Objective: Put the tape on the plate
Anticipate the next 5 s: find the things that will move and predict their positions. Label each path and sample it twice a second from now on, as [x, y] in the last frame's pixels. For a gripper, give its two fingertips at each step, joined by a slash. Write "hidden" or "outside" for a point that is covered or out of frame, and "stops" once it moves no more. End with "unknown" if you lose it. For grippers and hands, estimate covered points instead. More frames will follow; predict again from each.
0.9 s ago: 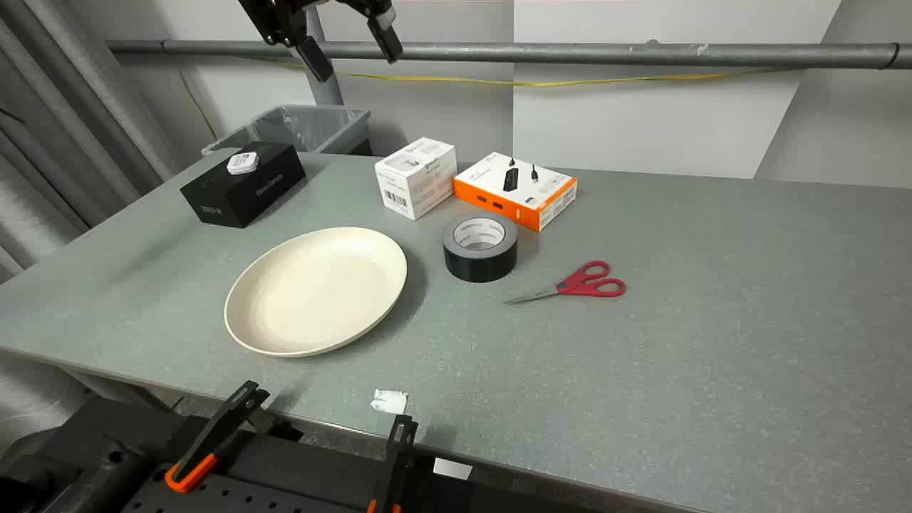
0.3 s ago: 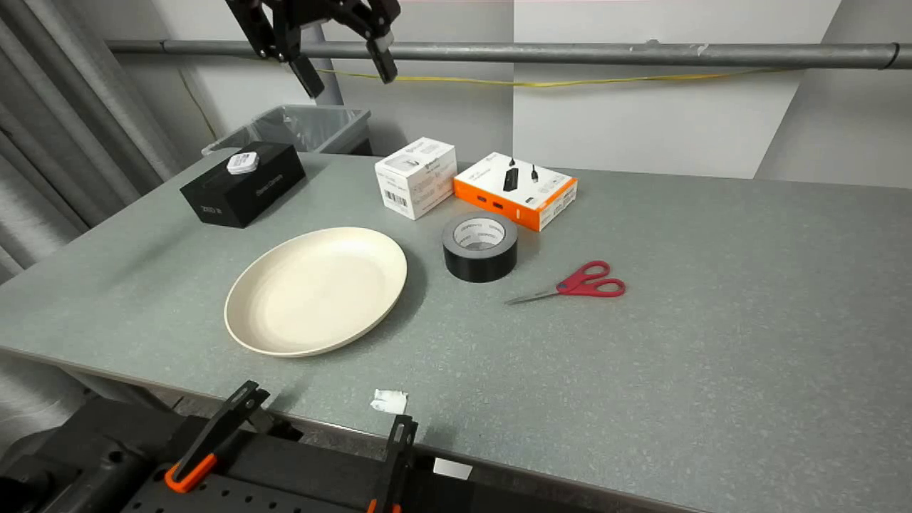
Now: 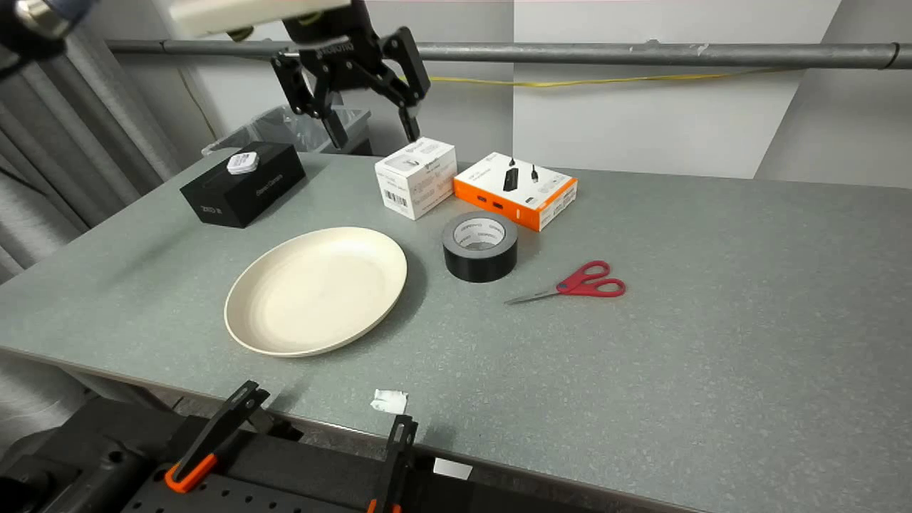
black tape roll: [480, 247] [480, 247] [480, 247] [480, 247] [480, 247] [479, 247] [471, 224] [398, 200] [329, 244] [313, 274] [321, 286]
gripper: [412, 136]/[345, 143] [449, 183]/[389, 185] [451, 187]/[392, 188] [462, 218]/[406, 220] [474, 235]/[422, 236] [461, 249]/[432, 249] [452, 233]/[438, 232] [388, 195]/[373, 197] [294, 256]/[277, 260] [290, 284]/[273, 290] [306, 285]/[275, 296]

